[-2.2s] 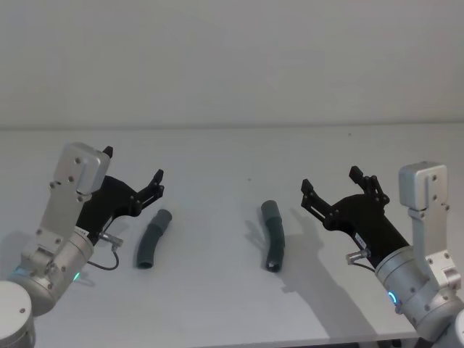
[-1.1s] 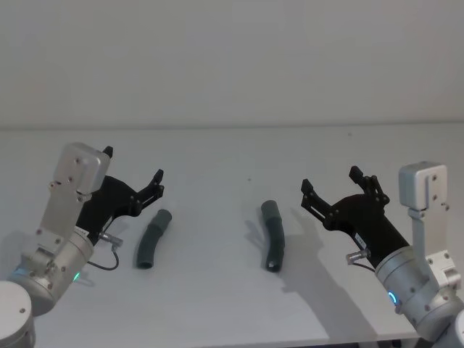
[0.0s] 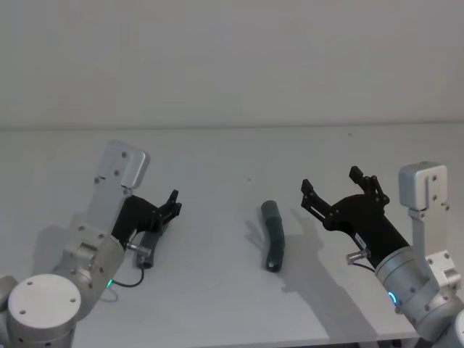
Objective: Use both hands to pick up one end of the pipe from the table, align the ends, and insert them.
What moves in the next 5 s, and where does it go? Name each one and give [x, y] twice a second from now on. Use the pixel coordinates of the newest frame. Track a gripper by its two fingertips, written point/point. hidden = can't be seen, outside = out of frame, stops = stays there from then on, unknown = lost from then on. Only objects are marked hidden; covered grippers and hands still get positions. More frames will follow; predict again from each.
gray hose with white connector: [155, 234] [155, 234] [155, 234] [155, 234] [155, 234] [154, 234] [153, 234] [156, 227] [162, 216] [177, 206] [190, 200]
robot's left gripper: [126, 173]/[174, 194] [119, 189]/[167, 210] [122, 197]/[167, 217] [121, 202]/[165, 219] [129, 207]/[171, 225] [139, 210]/[175, 228] [152, 215]/[168, 224] [154, 214]/[168, 220] [165, 198]/[178, 205] [182, 184]/[194, 193] [201, 183]/[211, 194]

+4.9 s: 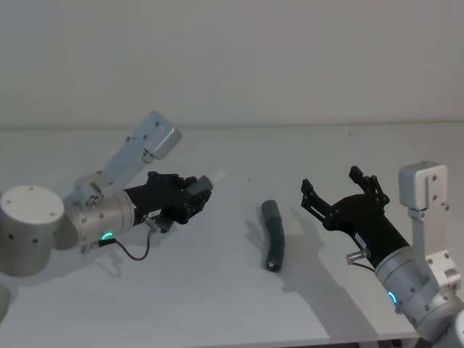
gray hose with white connector: [188, 199] [199, 205] [190, 214] [167, 217] [161, 217] [166, 216] stops
robot's left gripper: [197, 182]/[208, 193] [214, 192]/[222, 204] [214, 206]/[217, 220] [187, 213]/[186, 227] [183, 210]/[182, 225] [187, 208]/[187, 223] stops
robot's right gripper: [305, 182]/[352, 168] [305, 182]/[352, 168] [305, 182]/[352, 168] [305, 182]/[352, 168] [305, 182]/[352, 168] [293, 180]/[340, 165] [256, 196]/[301, 177] [251, 213]/[295, 192] [265, 213]/[309, 196] [265, 223]/[310, 207] [254, 231]/[297, 214]

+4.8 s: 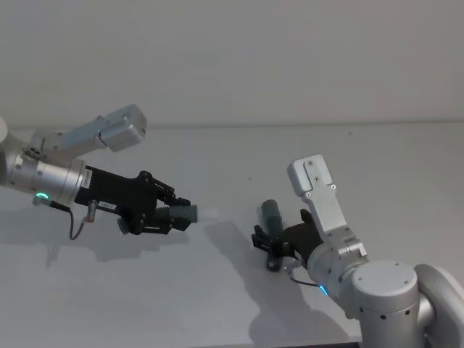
gray hose with socket end: [275, 236] [275, 236] [275, 236] [275, 235] [276, 233] [273, 225] [266, 202] [258, 183] [256, 178] [253, 174] [266, 192]
robot's right gripper: [258, 229]/[301, 212] [254, 231]/[296, 214] [256, 231]/[299, 216] [264, 229]/[296, 220] [272, 224]/[284, 221] [266, 217]/[277, 214] [256, 194]/[266, 190] [248, 174]/[258, 167] [243, 168]/[251, 158] [244, 175]/[250, 162] [258, 195]/[260, 181]

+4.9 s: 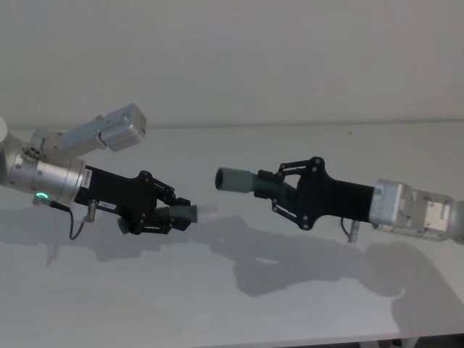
gray hose with white connector: [167, 216] [167, 216] [167, 216] [167, 216] [167, 216] [167, 216] [167, 216] [167, 216] [172, 213] [177, 212] [181, 214]
gray hose with socket end: [264, 187] [273, 211] [269, 217] [271, 219] [270, 218] [271, 214] [274, 212] stops
robot's left gripper: [189, 207]/[188, 222] [189, 208]/[188, 222] [189, 207]/[188, 222] [189, 207]/[188, 222] [189, 207]/[188, 222] [189, 208]/[188, 222] [189, 208]/[188, 222] [189, 208]/[188, 222] [193, 204]/[193, 219] [199, 203]/[199, 218] [202, 205]/[202, 219]
robot's right gripper: [254, 188]/[257, 175] [267, 215]/[267, 201] [263, 223]/[262, 209] [264, 224]/[263, 210] [263, 223]/[263, 210] [262, 217]/[262, 205] [268, 215]/[268, 203] stops

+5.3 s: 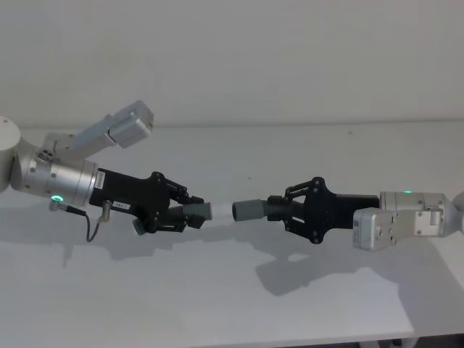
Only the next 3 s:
gray hose with white connector: [182, 215] [183, 217] [184, 219] [186, 219] [189, 218] [193, 217] [198, 218]
robot's left gripper: [203, 206]/[203, 220] [202, 209]/[203, 223] [204, 211]/[205, 224] [206, 211]/[207, 224] [209, 211]/[209, 224] [212, 209]/[213, 222] [217, 211]/[217, 224]

